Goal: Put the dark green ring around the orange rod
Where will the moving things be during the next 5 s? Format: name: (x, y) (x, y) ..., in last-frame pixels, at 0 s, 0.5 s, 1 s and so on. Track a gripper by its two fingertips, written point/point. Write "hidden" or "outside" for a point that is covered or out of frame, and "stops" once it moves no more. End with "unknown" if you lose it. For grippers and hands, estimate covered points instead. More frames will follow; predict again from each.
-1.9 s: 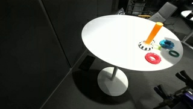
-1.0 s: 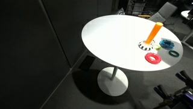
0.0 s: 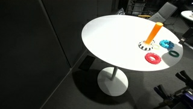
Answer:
gripper: (189, 42)/(180, 44) (187, 47)/(178, 49) (186, 47)/(177, 50) (184, 48)/(175, 50) (181, 49)/(172, 51) (178, 50)/(169, 52) (177, 50)/(168, 53) (177, 51)/(168, 53) (177, 51)/(168, 54) (175, 52)/(169, 54) (177, 50)/(170, 52)

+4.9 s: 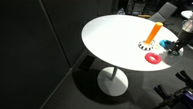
dark green ring: (175, 53) (177, 46) (180, 40) (180, 32) (177, 25) (173, 22) (170, 21) (168, 22) (165, 23) (163, 24) (160, 24)
gripper: (176, 51)/(169, 53) (179, 45)/(172, 47) (181, 39)/(174, 40) (182, 30)/(175, 31) (179, 23)/(171, 24) (175, 19)/(167, 19) (171, 19)/(164, 19) (170, 21)/(163, 21) (168, 22)/(161, 22) (165, 23)/(158, 23) (162, 23)/(155, 23)

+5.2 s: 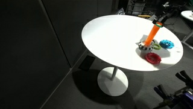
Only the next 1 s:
dark green ring: (159, 25) (158, 25) (151, 37)

